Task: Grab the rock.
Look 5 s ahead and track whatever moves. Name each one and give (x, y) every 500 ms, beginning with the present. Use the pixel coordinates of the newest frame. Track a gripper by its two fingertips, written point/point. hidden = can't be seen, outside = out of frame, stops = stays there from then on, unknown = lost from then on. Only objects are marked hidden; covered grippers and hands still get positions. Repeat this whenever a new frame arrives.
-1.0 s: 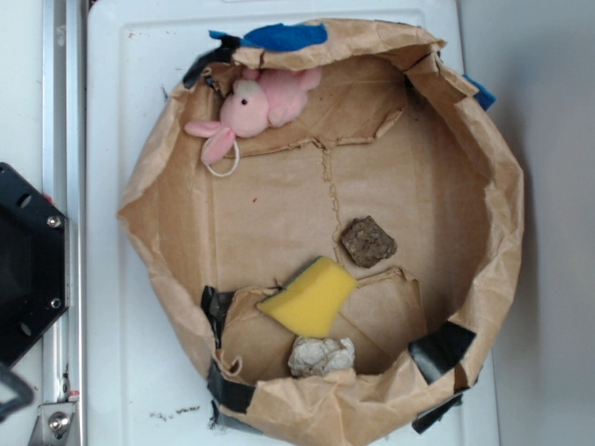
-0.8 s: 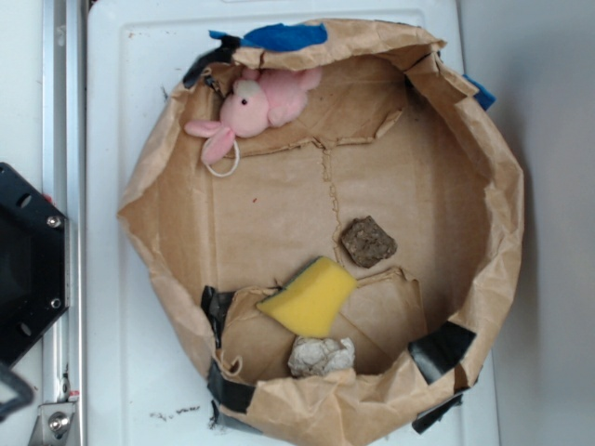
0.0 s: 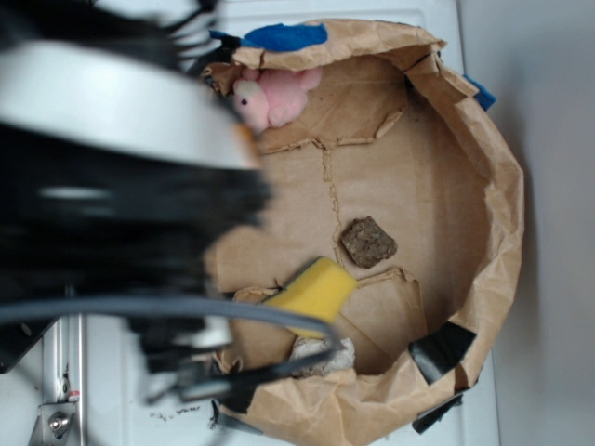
yellow sponge: (310, 297) hidden (310, 297) (310, 297) (310, 297) (310, 297) (307, 298) (304, 299) (302, 284) stops
crumpled white paper: (322, 358) (322, 358) (322, 358) (322, 358) (322, 358) (322, 358) (320, 357) (318, 357) (314, 355) (326, 348) (333, 349)
robot's right gripper: (172, 196)/(185, 339) (309, 207)/(309, 337) (336, 217)/(318, 340) (338, 216)/(320, 338) (345, 228)/(331, 321) (375, 239)/(364, 331) (390, 249)/(379, 338) (369, 268)/(357, 354) (370, 258)/(357, 339) (370, 231)/(359, 311) (379, 229)/(368, 309)

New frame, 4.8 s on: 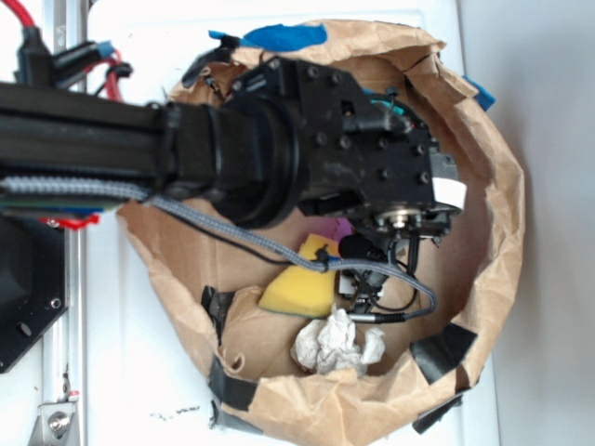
crumpled white paper: (337, 347) (328, 353) (323, 357) stops
robot's right gripper: (377, 227)/(366, 307) (380, 230)/(369, 311) (398, 229)/(386, 312) (407, 231)/(395, 313) (409, 255)/(393, 334) (407, 266)/(394, 328) (400, 249)/(388, 312) (363, 201)/(357, 287) (325, 193)/(321, 296) (329, 215)/(322, 317) (323, 217)/(317, 318)

